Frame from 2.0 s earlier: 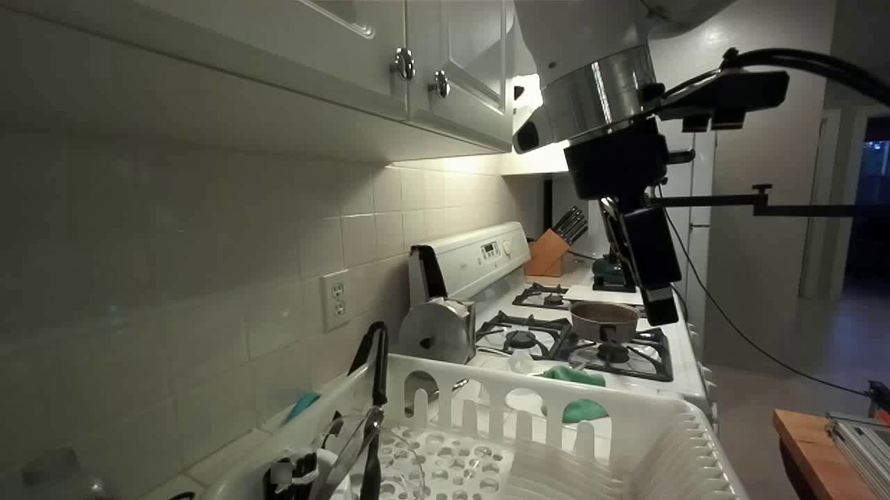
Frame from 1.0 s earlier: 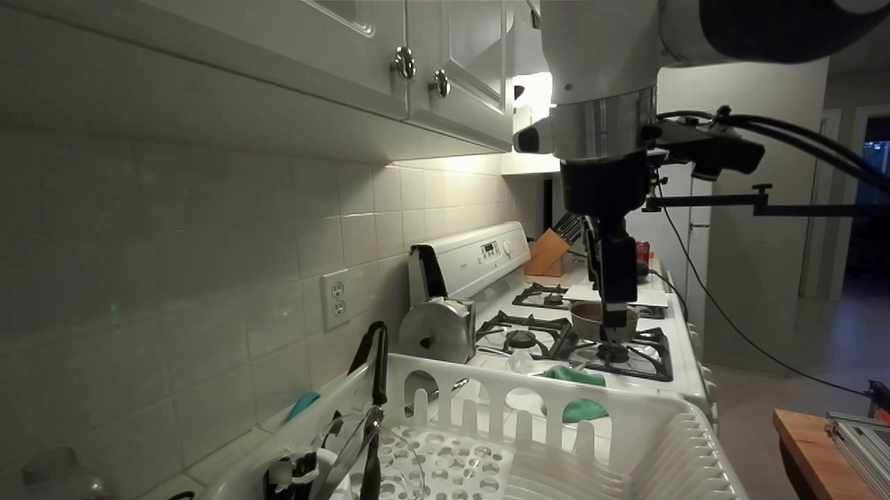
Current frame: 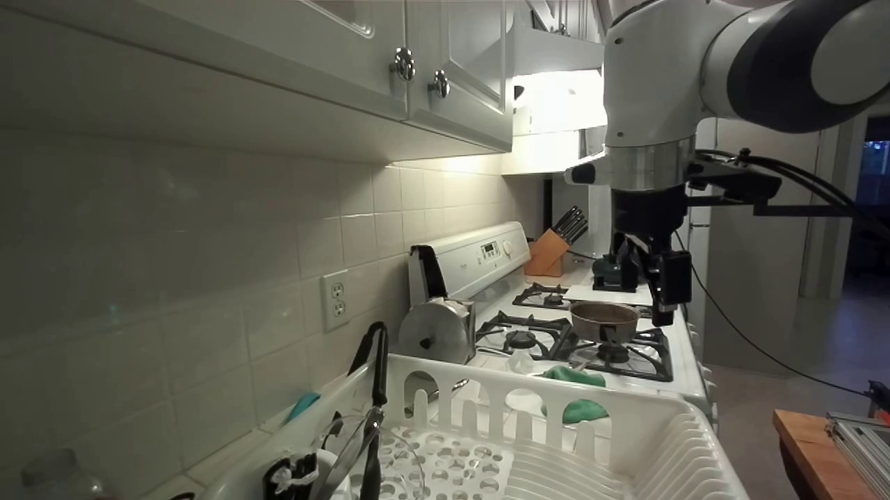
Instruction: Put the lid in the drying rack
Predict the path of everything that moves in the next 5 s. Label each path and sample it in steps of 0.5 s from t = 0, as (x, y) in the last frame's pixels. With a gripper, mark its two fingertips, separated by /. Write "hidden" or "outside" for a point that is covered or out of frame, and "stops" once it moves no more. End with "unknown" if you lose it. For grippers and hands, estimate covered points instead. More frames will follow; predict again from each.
round metal pot lid: (430, 336) (430, 336) (430, 336) (430, 336) (430, 336) (430, 336) (430, 336) (430, 336) (430, 336) (427, 333) (413, 318)
gripper: (628, 288)/(658, 322) (582, 273)/(607, 310) (561, 282)/(588, 312) (552, 284)/(578, 313) (522, 273)/(548, 304) (469, 286)/(497, 316) (422, 297)/(450, 328) (420, 314)/(447, 345) (416, 328)/(440, 357) (413, 336)/(424, 350) (400, 334)/(407, 342)

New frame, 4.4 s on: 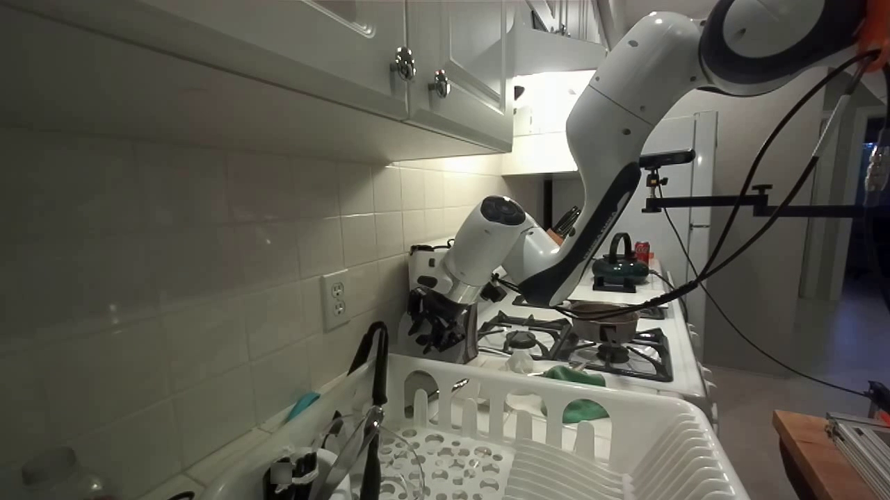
round metal pot lid: (430, 336) (415, 321) (401, 305) (410, 290) (456, 281) (487, 287) (487, 281) (485, 286) (501, 363) (557, 420) (556, 399)
gripper: (413, 335)/(427, 352) (406, 337)/(413, 345) (378, 308)/(383, 318) (390, 283)/(392, 292) (445, 268)/(445, 278) (473, 279)/(476, 291) (470, 269)/(475, 282) (470, 276)/(475, 289) (476, 362)/(487, 379) (538, 420)/(551, 437) (535, 398)/(548, 413)

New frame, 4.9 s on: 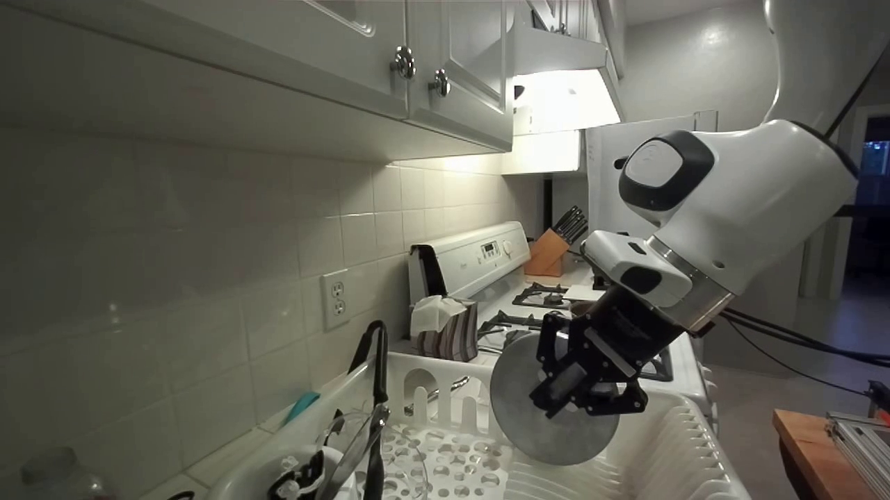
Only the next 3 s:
round metal pot lid: (555, 399) (567, 401) (579, 403) (590, 406) (590, 411) (590, 417) (590, 421)
gripper: (536, 401)/(549, 415) (533, 391)/(546, 406) (560, 411)/(575, 427) (571, 406)/(586, 422) (565, 391)/(599, 427) (518, 318)/(560, 385) (487, 257)/(501, 321)

